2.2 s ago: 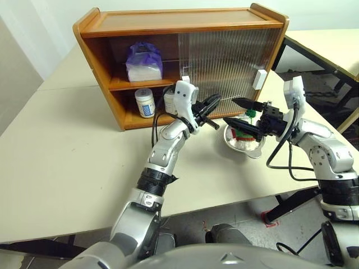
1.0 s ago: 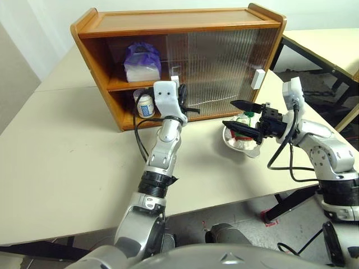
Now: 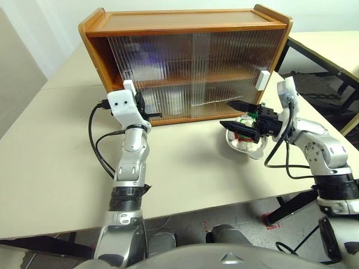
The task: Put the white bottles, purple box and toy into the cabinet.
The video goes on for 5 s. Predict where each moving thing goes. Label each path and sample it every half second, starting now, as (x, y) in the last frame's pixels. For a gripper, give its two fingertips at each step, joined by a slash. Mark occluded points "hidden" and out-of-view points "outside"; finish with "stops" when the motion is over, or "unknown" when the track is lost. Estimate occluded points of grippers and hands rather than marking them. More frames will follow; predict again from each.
ribbed glass sliding door: (165, 79) (155, 79) (153, 80) (150, 79) stops
cracked ribbed glass sliding door: (231, 75) (232, 75) (234, 75) (232, 74) (228, 73) (227, 73) (226, 73) (208, 75) (210, 74) (209, 75) (203, 75)
left gripper: (137, 90)/(139, 91) (128, 92)/(130, 93) (152, 88)/(166, 91) (163, 91)/(181, 103) (163, 99)/(177, 117) (161, 100)/(176, 118) (160, 101)/(175, 119) (160, 101)/(175, 119) (159, 104)/(175, 122) (163, 101)/(178, 120) (162, 102)/(178, 120)
right gripper: (219, 122)/(227, 103) (219, 121)/(226, 102) (223, 119)/(230, 100) (246, 106)/(252, 93) (276, 87)/(277, 86) (269, 85)/(270, 83) (262, 83)/(264, 81) (245, 72)/(247, 70) (240, 70)/(241, 68) (247, 73)/(248, 71) (238, 81)/(239, 79)

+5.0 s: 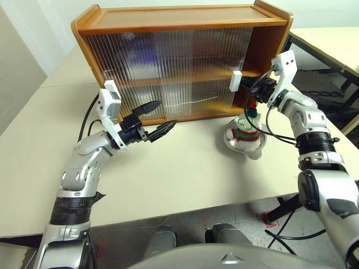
ribbed glass sliding door: (148, 78) (146, 78) (147, 78) (150, 77) (152, 77) (140, 81) (135, 80) (140, 80) stops
cracked ribbed glass sliding door: (203, 75) (185, 76) (177, 76) (169, 76) (161, 76) (148, 80) (145, 80) (149, 79) stops
white plush toy with green hat: (246, 131) (243, 130) (244, 130) (245, 131) (246, 131) (236, 128) (237, 129) (239, 129) (237, 128) (235, 127) (235, 115)
steel bowl with handles: (245, 138) (243, 138) (244, 138) (245, 139) (246, 139) (236, 135) (237, 136) stops
left gripper: (162, 102)/(178, 120) (161, 102)/(177, 120) (161, 101)/(176, 120) (162, 100)/(178, 118) (164, 98)/(179, 117) (169, 99)/(183, 118) (168, 100)/(183, 118) (165, 100)/(180, 118) stops
right gripper: (238, 81)/(239, 79) (222, 85)/(223, 82) (222, 82)/(223, 79) (227, 77)/(229, 75) (232, 73)/(234, 70) (246, 108)/(262, 96) (243, 130)/(256, 120) (240, 140)/(252, 130) (236, 138)/(248, 127) (235, 132)/(244, 124) (237, 116)/(243, 112)

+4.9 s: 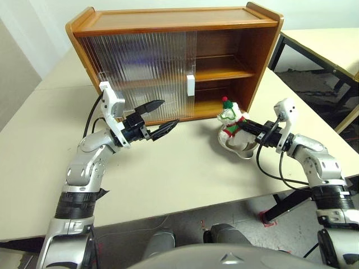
ribbed glass sliding door: (143, 79) (141, 79) (143, 78) (146, 77) (152, 76) (157, 76) (155, 76) (149, 78) (141, 80) stops
cracked ribbed glass sliding door: (152, 78) (150, 78) (153, 77) (156, 77) (161, 76) (166, 75) (164, 76) (158, 77) (150, 80) (154, 79) (154, 79)
white plush toy with green hat: (234, 123) (238, 84) (233, 63) (228, 53) (224, 51) (224, 51) (222, 57) (214, 58) (206, 59) (211, 59) (211, 59)
steel bowl with handles: (239, 137) (238, 137) (241, 137) (243, 137) (247, 139) (250, 140) (249, 140) (243, 137) (236, 136) (241, 138) (241, 138)
left gripper: (165, 100)/(179, 119) (167, 99)/(181, 118) (163, 102)/(178, 121) (162, 103)/(177, 122) (156, 106)/(173, 124) (156, 105)/(173, 123) (159, 103)/(176, 121) (164, 105)/(179, 123) stops
right gripper: (236, 124)/(242, 119) (241, 86)/(246, 82) (236, 65)/(241, 62) (231, 54)/(236, 51) (227, 52)/(232, 49) (223, 51)/(236, 46) (229, 41)/(250, 35) (252, 76)/(270, 69) (263, 100)/(263, 96) (270, 124)/(272, 110) (265, 139)/(268, 123)

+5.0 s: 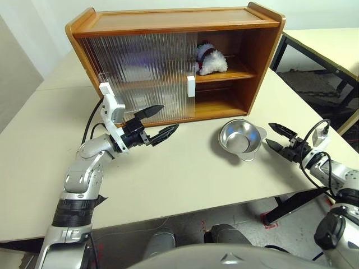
steel bowl with handles: (241, 138) (241, 138) (241, 138) (237, 134) (232, 128) (228, 123) (224, 114) (221, 105) (219, 99) stops
left gripper: (164, 105)/(179, 124) (164, 105)/(179, 124) (163, 105)/(178, 124) (163, 105)/(178, 124) (163, 105)/(178, 124) (163, 104)/(178, 123) (161, 105)/(177, 124) (158, 105)/(174, 125) (155, 106)/(171, 126) (155, 105)/(171, 124) (157, 104)/(173, 123)
right gripper: (265, 139)/(268, 123) (265, 136)/(266, 124) (264, 134)/(264, 125) (260, 124)/(260, 122) (256, 118)/(256, 116) (251, 112)/(252, 109) (247, 105)/(247, 103) (242, 100)/(243, 98) (239, 97)/(240, 94) (236, 100)/(241, 92) (231, 105)/(239, 93)

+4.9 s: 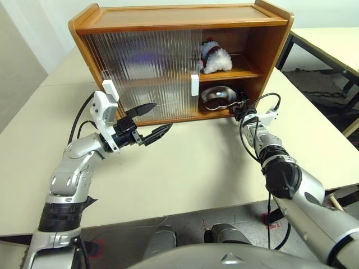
cracked ribbed glass sliding door: (156, 77) (155, 78) (153, 79) (154, 78) (155, 77) (161, 76) (181, 76) (210, 74) (224, 73) stops
left gripper: (157, 104)/(173, 123) (158, 103)/(174, 123) (160, 103)/(174, 123) (159, 104)/(174, 124) (158, 106)/(172, 125) (158, 106)/(173, 125) (159, 105)/(173, 124) (159, 104)/(174, 124) (159, 104)/(174, 124) (159, 105)/(174, 124) (141, 111)/(158, 127)
right gripper: (233, 103)/(241, 91) (222, 111)/(229, 103) (212, 119)/(216, 115) (197, 109)/(199, 108) (182, 93)/(183, 92) (190, 85)/(192, 84) (210, 81)/(212, 80) (236, 79)/(238, 78) (246, 81)/(251, 80) (245, 86)/(254, 84) (251, 100)/(269, 95)

